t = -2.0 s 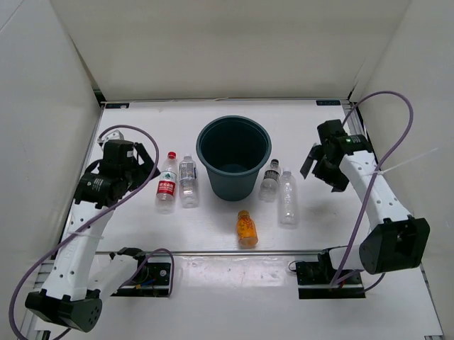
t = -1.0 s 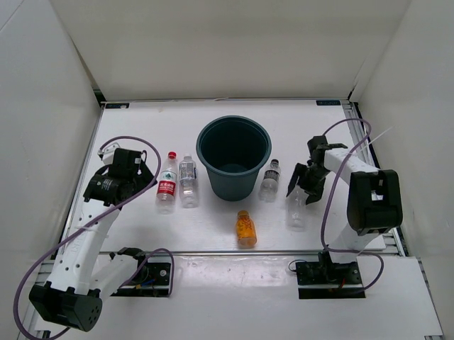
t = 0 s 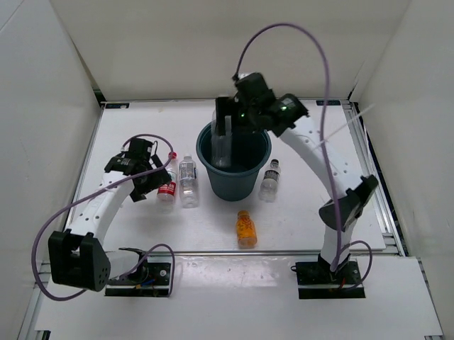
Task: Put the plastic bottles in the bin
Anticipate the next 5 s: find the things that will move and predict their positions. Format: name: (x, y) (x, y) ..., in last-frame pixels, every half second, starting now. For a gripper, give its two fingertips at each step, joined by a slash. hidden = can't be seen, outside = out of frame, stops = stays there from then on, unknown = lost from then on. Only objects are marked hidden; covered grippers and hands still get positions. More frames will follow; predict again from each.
clear bottle with blue-and-white cap: (222, 140) (242, 152) (235, 153) (225, 157) hidden (235, 154) (235, 154) (235, 154) (234, 154) (230, 154) (230, 154)
bottle with red cap and red label: (168, 181) (168, 181) (158, 155) (167, 116) (230, 152) (222, 151) (221, 150) (221, 150) (219, 152) (216, 157) (216, 157)
small clear bottle with black cap: (270, 181) (270, 181) (270, 181) (270, 181) (270, 181) (270, 181) (275, 184) (285, 154) (256, 126) (243, 162) (243, 162)
robot's left gripper: (146, 196)/(167, 184) (154, 190)/(174, 179) (155, 184)/(168, 177) (176, 100)/(192, 91) (226, 129)/(252, 130) (153, 139)/(179, 130) (141, 180)/(166, 169) (145, 190)/(167, 176) (146, 189)/(169, 176) (157, 183)/(179, 171) (170, 188)/(189, 177)
robot's right gripper: (217, 130)/(243, 129) (257, 114)/(286, 113) (264, 130)/(293, 130) (294, 154)/(318, 168) (291, 158)/(313, 174) (275, 172)/(293, 187) (268, 178)/(280, 185) (291, 120)/(305, 130) (240, 116)/(265, 121) (262, 115)/(291, 120) (274, 125)/(303, 129)

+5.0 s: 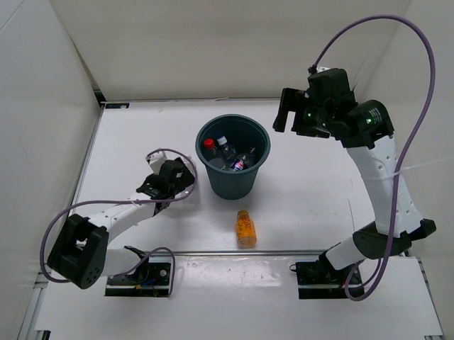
clear labelled bottle with white cap: (189, 181) (189, 181) (161, 107) (224, 117) (238, 148) stops
orange bottle: (246, 229) (246, 229) (246, 229) (246, 229) (246, 229) (246, 229) (214, 221) (201, 188) (191, 186) (188, 188) (189, 191)
robot's left gripper: (171, 186)/(190, 175) (182, 187)/(197, 180) (158, 123)/(175, 113) (221, 128)/(241, 126) (193, 99)/(221, 96) (132, 132)/(160, 121) (113, 184)/(138, 169) (111, 203)/(132, 186) (163, 181)/(184, 169) (173, 175)/(189, 167) (178, 170)/(193, 166)
robot's right gripper: (275, 125)/(304, 129) (279, 129)/(308, 133) (280, 134)/(308, 141) (283, 137)/(309, 146) (288, 173)/(311, 184) (256, 219)/(275, 215) (238, 225)/(258, 221) (219, 203)/(240, 197) (233, 192)/(258, 185) (248, 190)/(273, 182) (255, 192)/(280, 183)

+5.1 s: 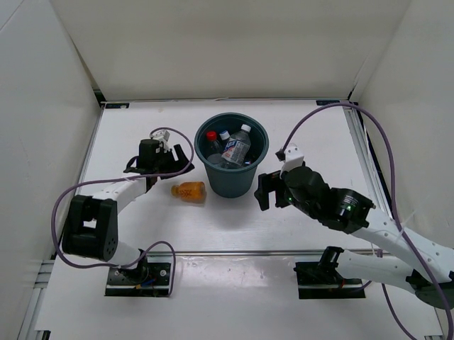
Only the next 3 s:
orange bottle: (189, 191) (187, 195) (186, 196) (186, 196) (189, 162) (205, 111) (222, 139)
robot's left gripper: (178, 171)/(193, 167) (168, 168)/(182, 153) (174, 192)/(186, 174) (181, 204)/(192, 186) (177, 165)/(187, 150) (217, 117)/(234, 107) (207, 101)/(234, 92)
robot's right gripper: (255, 193)/(281, 184) (253, 194)/(278, 184) (251, 196)/(276, 186) (251, 196)/(275, 186) (258, 193)/(284, 184) (280, 190)/(308, 189) (282, 179)/(308, 183)

